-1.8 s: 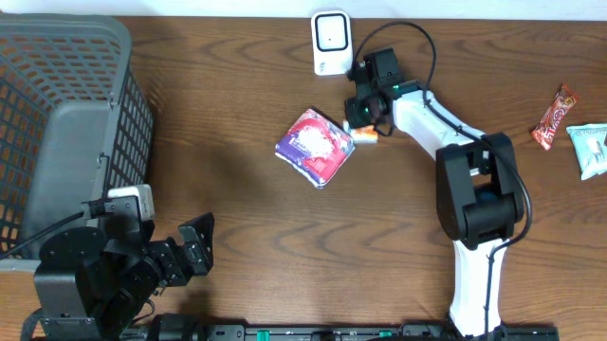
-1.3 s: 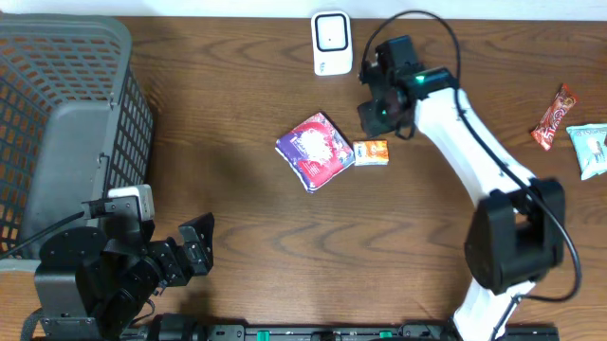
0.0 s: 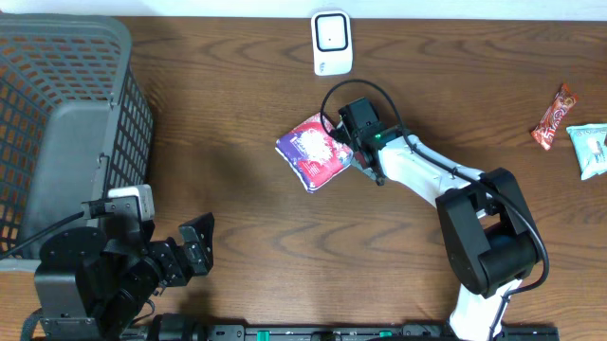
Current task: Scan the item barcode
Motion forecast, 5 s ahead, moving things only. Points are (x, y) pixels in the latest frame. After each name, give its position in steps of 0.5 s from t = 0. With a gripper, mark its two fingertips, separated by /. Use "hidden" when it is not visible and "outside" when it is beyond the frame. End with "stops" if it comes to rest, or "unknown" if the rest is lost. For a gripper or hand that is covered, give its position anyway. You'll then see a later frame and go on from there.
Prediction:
purple and pink packet: (315, 152) (315, 152) (315, 152) (315, 152) (315, 152) (315, 152) (315, 152) (313, 154) (311, 157) (312, 126) (315, 69)
small orange tissue pack: hidden (368, 110) (365, 122) (363, 134) (364, 139) (364, 145) (364, 147) (364, 147) hidden hidden (364, 147)
right gripper: (360, 165)/(372, 146) (367, 135)/(373, 124) (366, 127)/(369, 123) (355, 138)/(359, 131) (339, 145)/(346, 131) (323, 151)/(333, 131) (316, 148)/(328, 128) (318, 153)/(327, 137) (322, 162)/(326, 150) (325, 137)/(328, 126) (328, 94)/(333, 80)

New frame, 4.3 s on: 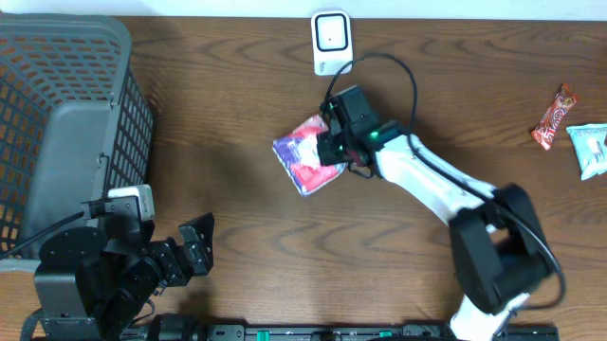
purple and pink packet: (310, 154) (314, 83) (318, 47) (329, 33) (398, 43) (509, 84) (545, 112) (561, 134) stops
right gripper: (322, 159)/(325, 149) (329, 104)/(333, 93) (325, 78)/(332, 61) (337, 57)/(342, 44) (407, 56)/(411, 47) (511, 86)/(516, 80) (517, 84)/(529, 72) (497, 72)/(518, 53) (421, 113)/(442, 99) (367, 144)/(391, 133) (347, 157)/(378, 148)

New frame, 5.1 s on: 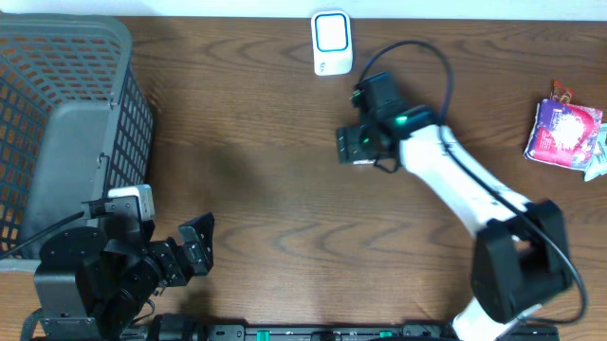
small orange tissue pack: (364, 147) (364, 147) hidden (366, 154) (375, 152) (396, 164) (402, 168) (402, 168) (396, 167) (366, 163) (359, 170)
right gripper: (342, 159)/(376, 152) (338, 152)/(374, 145) (345, 158)/(371, 148) (355, 153)/(372, 149) (376, 144)/(385, 142) (407, 144)/(424, 144) (403, 151)/(425, 150) (382, 164)/(411, 159) (376, 176)/(399, 170) (359, 164)/(369, 162) (356, 173)/(363, 169)

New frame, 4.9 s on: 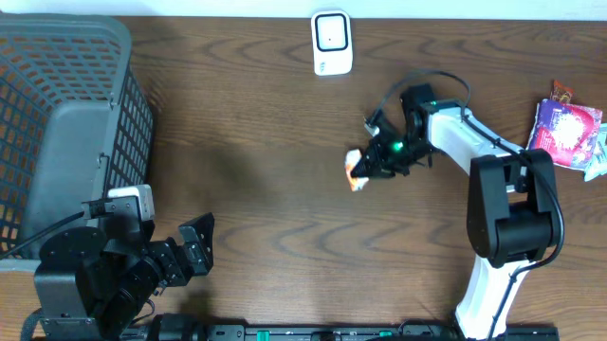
small orange tissue pack: (357, 170) (367, 173) (371, 175) (378, 176) (382, 176) (379, 178) (359, 173) (343, 162) (347, 148) (363, 127) hidden
right gripper: (352, 174)/(356, 170) (370, 165)/(392, 166) (369, 165)/(397, 167) (380, 168)/(412, 169) (385, 166)/(415, 167) (378, 179)/(390, 176) (356, 178)/(360, 174) (340, 167)/(343, 163) (343, 153)/(346, 149) (360, 131)/(365, 126) (349, 95)/(360, 89)

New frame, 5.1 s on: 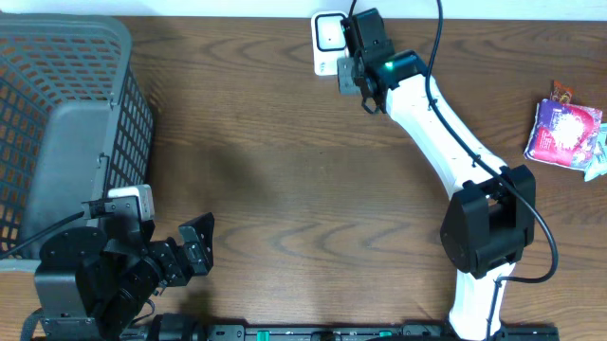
small orange tissue pack: hidden hidden hidden hidden hidden hidden hidden (508, 71) (508, 106) stops
right gripper: (345, 87)/(358, 81) (336, 72)/(349, 65) (328, 64)/(342, 57) (322, 59)/(337, 51) (326, 54)/(340, 47) (331, 53)/(344, 46) (371, 55)/(384, 49) (470, 74)/(487, 71) (494, 105)/(518, 102) (509, 95)/(540, 98) (485, 134)/(513, 135)

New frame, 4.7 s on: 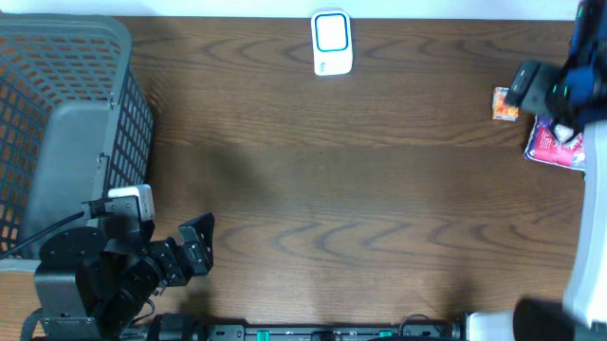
right gripper: (507, 100)/(541, 104) (474, 151)/(499, 150) (441, 201)/(457, 197) (438, 201)/(456, 195) (428, 201)/(466, 189) (416, 203)/(470, 187) (413, 202)/(468, 186) (418, 200)/(473, 188) (423, 198)/(479, 188) stops

